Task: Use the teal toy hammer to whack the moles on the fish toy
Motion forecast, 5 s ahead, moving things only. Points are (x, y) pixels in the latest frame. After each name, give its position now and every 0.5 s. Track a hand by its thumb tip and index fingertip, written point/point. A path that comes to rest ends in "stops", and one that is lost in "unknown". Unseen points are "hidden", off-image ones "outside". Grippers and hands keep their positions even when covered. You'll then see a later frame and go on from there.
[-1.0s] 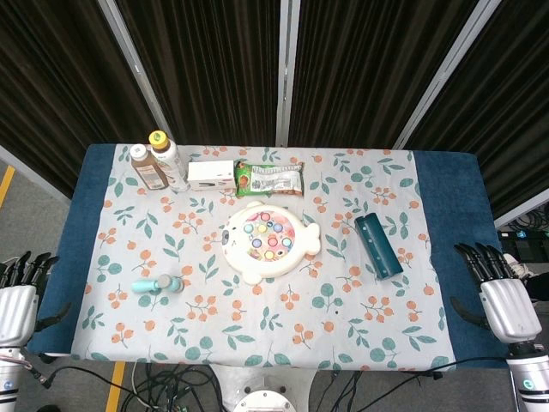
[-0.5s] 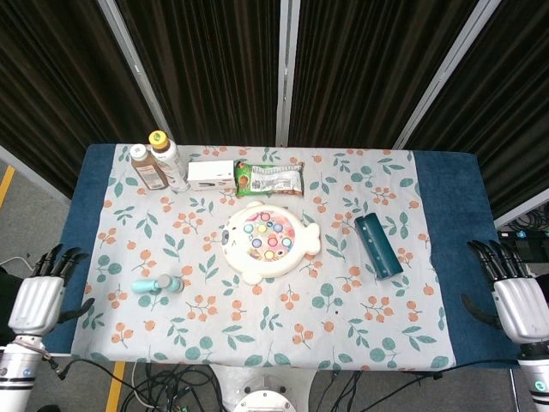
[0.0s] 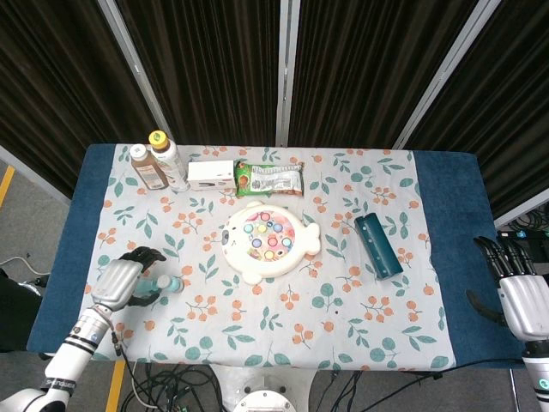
teal toy hammer: (160, 284) (160, 284) (160, 284) (160, 284) (160, 284) (160, 281) (176, 266) (227, 239) (248, 233) stops
left robot hand: (160, 293)/(166, 259) (160, 294)/(163, 266) (160, 292)/(163, 271) (160, 290)/(163, 274) (160, 289)/(162, 275) (161, 286)/(161, 273) (177, 271)/(177, 259) (226, 245)/(229, 232) (245, 239)/(250, 225) stops
right robot hand: (467, 290)/(474, 239) (464, 290)/(469, 238) (463, 290)/(469, 237) (463, 289)/(468, 237) (463, 290)/(468, 238) (464, 291)/(469, 240) (468, 294)/(475, 242) (475, 300)/(482, 248) (476, 300)/(483, 248) (477, 301)/(486, 249) (479, 301)/(488, 249)

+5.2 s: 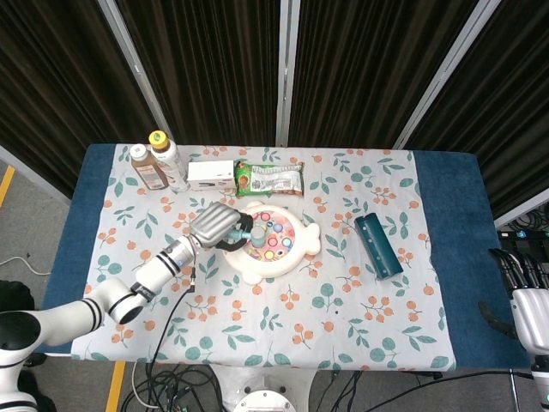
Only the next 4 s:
teal toy hammer: (247, 235) (237, 230) (203, 229) (192, 242) stops
left robot hand: (245, 240)/(250, 227) (236, 236)/(238, 222) (204, 234)/(205, 222) (193, 246)/(196, 235) (191, 248)/(196, 236) (192, 245)/(198, 231) (184, 242)/(191, 216) (174, 239)/(182, 197) (84, 251)/(73, 208)

